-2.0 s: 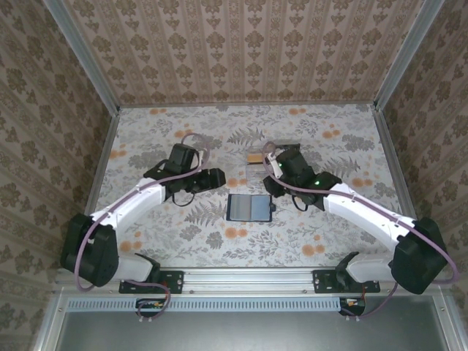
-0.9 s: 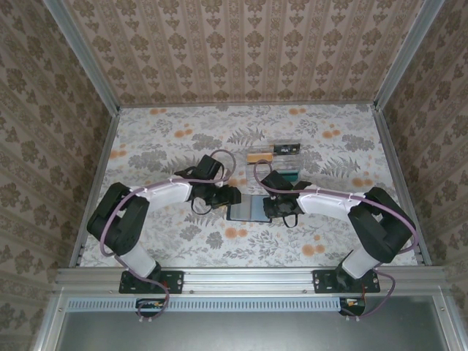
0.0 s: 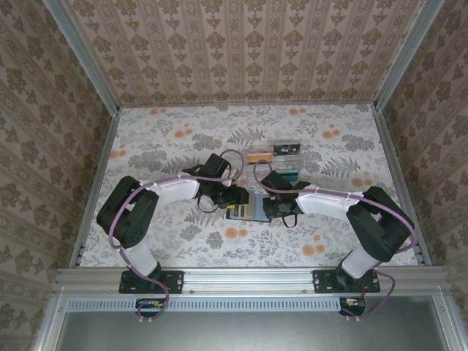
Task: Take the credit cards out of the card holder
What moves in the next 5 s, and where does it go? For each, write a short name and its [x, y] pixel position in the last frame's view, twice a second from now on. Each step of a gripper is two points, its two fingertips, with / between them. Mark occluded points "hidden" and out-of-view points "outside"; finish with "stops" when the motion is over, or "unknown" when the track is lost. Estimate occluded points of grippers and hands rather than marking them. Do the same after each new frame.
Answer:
orange credit card: [246, 206] [252, 205] [248, 205] [246, 205] [247, 205] [250, 205] [251, 205] [251, 204] [266, 202] [271, 177] [265, 160]
robot's left gripper: [238, 205]/[248, 203] [246, 202]/[256, 200] [236, 204]/[244, 202] [235, 207]/[238, 206] [235, 209]/[237, 208] [235, 208]/[235, 208] [235, 207]/[235, 207] [234, 207]/[234, 207] [234, 207]/[234, 207] [224, 193]/[234, 191] [202, 173]/[222, 167]
robot's right gripper: [269, 211]/[273, 211] [270, 210]/[276, 209] [263, 203]/[269, 204] [251, 205]/[255, 207] [251, 206]/[254, 207] [256, 204]/[256, 205] [254, 204]/[258, 206] [256, 203]/[256, 203] [270, 202]/[270, 203] [275, 173]/[276, 173] [268, 160]/[268, 159]

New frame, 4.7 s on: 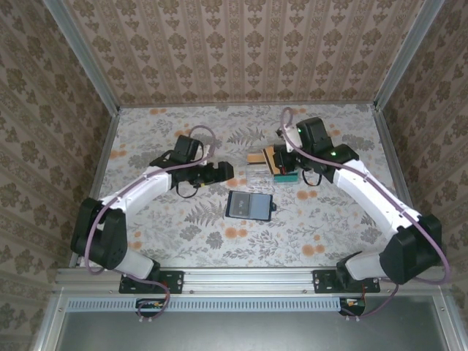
orange credit card: [272, 160] [259, 160] [254, 160] [255, 159] [256, 159] [256, 158] stops
robot's left gripper: [213, 181]/[232, 176] [196, 175]/[217, 168] [193, 173]/[213, 167] [192, 175]/[212, 168] [191, 176]/[211, 169] [192, 179]/[211, 172] [194, 180]/[212, 173] [213, 189]/[224, 185] [230, 197]/[232, 196] [231, 202]/[237, 201] [234, 205]/[241, 204]
robot's right gripper: [274, 160]/[275, 160] [263, 158]/[264, 158] [262, 159]/[262, 159] [260, 159]/[260, 158] [260, 160]/[260, 159] [259, 157]/[259, 151] [258, 154]/[259, 149] [261, 171]/[263, 170] [266, 209]/[268, 209] [267, 214]/[268, 213] [266, 213]/[268, 212]

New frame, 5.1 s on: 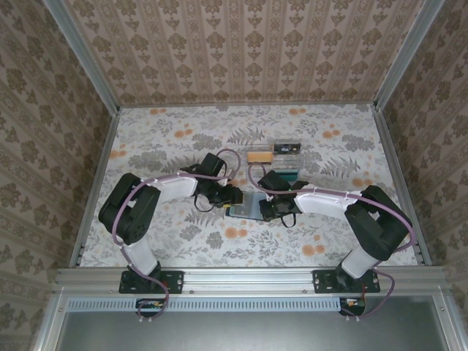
robot's left gripper: [234, 204]/[242, 203] [236, 203]/[248, 201] [233, 203]/[247, 200] [233, 201]/[246, 199] [235, 203]/[247, 201] [237, 202]/[252, 199] [239, 202]/[253, 199] [239, 201]/[253, 199] [243, 199]/[257, 197] [246, 203]/[259, 201] [240, 202]/[254, 201]
robot's right gripper: [266, 213]/[268, 212] [266, 213]/[268, 212] [266, 213]/[268, 212] [266, 213]/[268, 212] [266, 213]/[268, 213] [266, 213]/[268, 213] [266, 213]/[268, 213] [265, 213]/[268, 213] [264, 212]/[267, 211] [273, 212]/[281, 212] [276, 212]/[280, 213]

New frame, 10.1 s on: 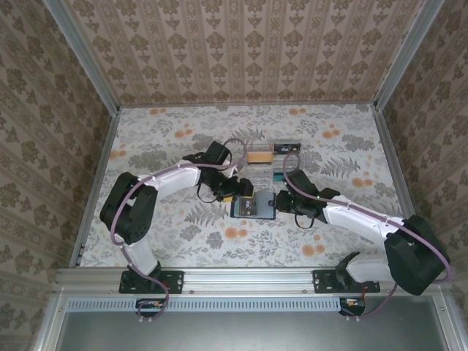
black credit card: [248, 204] [248, 204] [248, 204] [248, 204] [250, 204] [252, 204] [251, 204] [259, 204] [269, 195] [279, 181] [289, 169]
robot's left gripper: [236, 200]/[251, 197] [235, 204]/[241, 204] [236, 207]/[240, 206] [237, 208]/[239, 208] [238, 208]/[238, 208] [239, 208]/[239, 208] [239, 208]/[239, 208] [239, 208]/[239, 208] [238, 207]/[239, 207] [229, 189]/[245, 186] [217, 175]/[236, 170]
robot's right gripper: [279, 202]/[284, 203] [252, 199]/[255, 200] [254, 205]/[257, 205] [254, 205]/[256, 206] [255, 206]/[255, 206] [261, 204]/[262, 204] [257, 204]/[257, 205] [265, 203]/[266, 204] [276, 199]/[277, 199] [282, 177]/[282, 177] [286, 162]/[287, 162]

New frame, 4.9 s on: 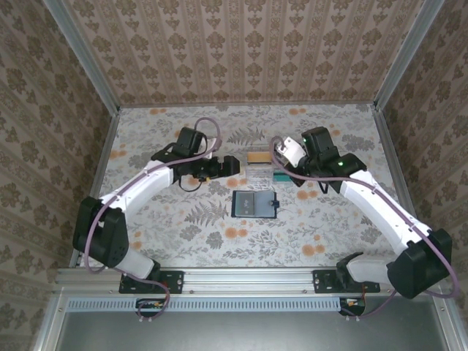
black credit card: [290, 170] [282, 163] [283, 159] [283, 156] [284, 152] [285, 149] stops
robot's left gripper: [220, 175]/[239, 171] [213, 173]/[232, 168] [210, 172]/[228, 166] [209, 171]/[227, 165] [209, 171]/[227, 165] [209, 172]/[227, 166] [209, 174]/[227, 167] [209, 175]/[227, 169] stops
robot's right gripper: [286, 166]/[286, 166] [287, 156]/[287, 156] [290, 149]/[290, 148] [289, 150]/[289, 150] [288, 152]/[288, 146] [287, 146]/[289, 138] [287, 145]/[289, 136] [287, 143]/[290, 133] [287, 143]/[291, 133] [287, 141]/[291, 131] [290, 135]/[298, 126]

